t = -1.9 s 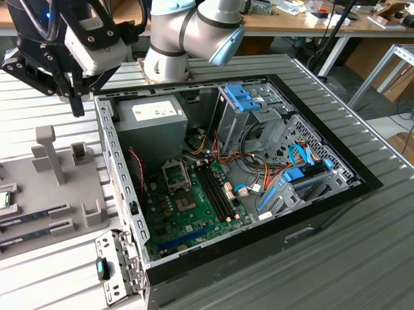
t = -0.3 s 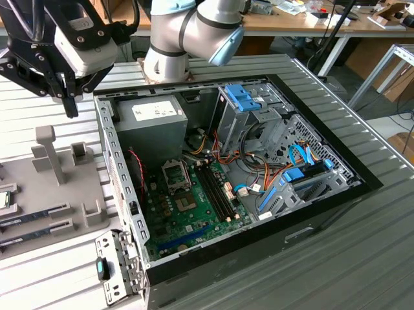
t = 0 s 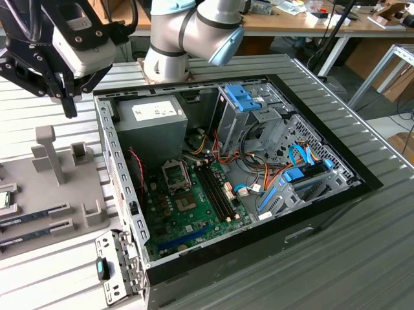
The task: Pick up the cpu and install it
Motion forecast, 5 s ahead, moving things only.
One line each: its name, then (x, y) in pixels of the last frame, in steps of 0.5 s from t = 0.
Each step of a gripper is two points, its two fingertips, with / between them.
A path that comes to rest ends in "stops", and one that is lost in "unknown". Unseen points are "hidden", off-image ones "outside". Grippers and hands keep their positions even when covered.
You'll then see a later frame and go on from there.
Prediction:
gripper: (72, 112)/(72, 112) (69, 112)/(69, 112) (62, 113)/(62, 113) (57, 114)/(57, 114) (55, 114)/(55, 114) (54, 114)/(54, 114) (53, 114)/(53, 114) (52, 114)/(52, 114) (52, 114)/(51, 115) stops

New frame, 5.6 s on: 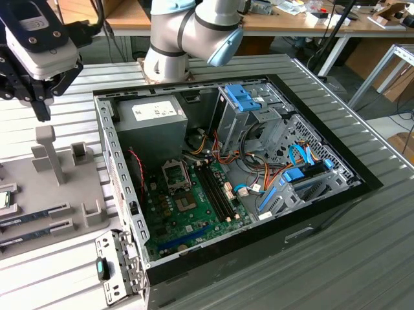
gripper: (46, 115)/(45, 115) (44, 116)/(43, 116) (41, 116)/(41, 116) (39, 116)/(38, 116) (34, 117)/(34, 117) (32, 117)/(32, 117) (30, 117)/(30, 117) (29, 117)/(28, 118) (27, 118)/(27, 118) stops

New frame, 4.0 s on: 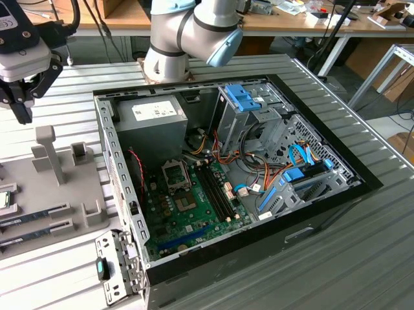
gripper: (27, 118)/(27, 118) (26, 118)/(25, 118) (25, 118)/(24, 118) (24, 118)/(23, 118) (22, 118)/(22, 118) (21, 119)/(21, 119) (20, 119)/(20, 119) (18, 119)/(18, 119) stops

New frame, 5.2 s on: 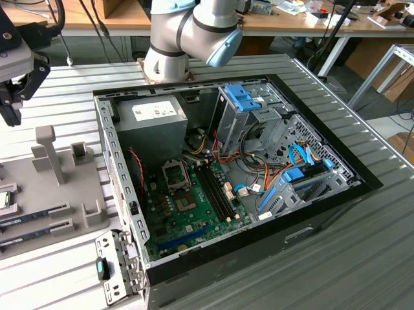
gripper: (16, 120)/(15, 120) (15, 120)/(15, 120) (15, 120)/(14, 120) (13, 121)/(13, 121) (12, 121)/(11, 121) (11, 122)/(10, 122) (10, 122)/(9, 122) (8, 122)/(7, 123) (2, 124)/(2, 124) outside outside

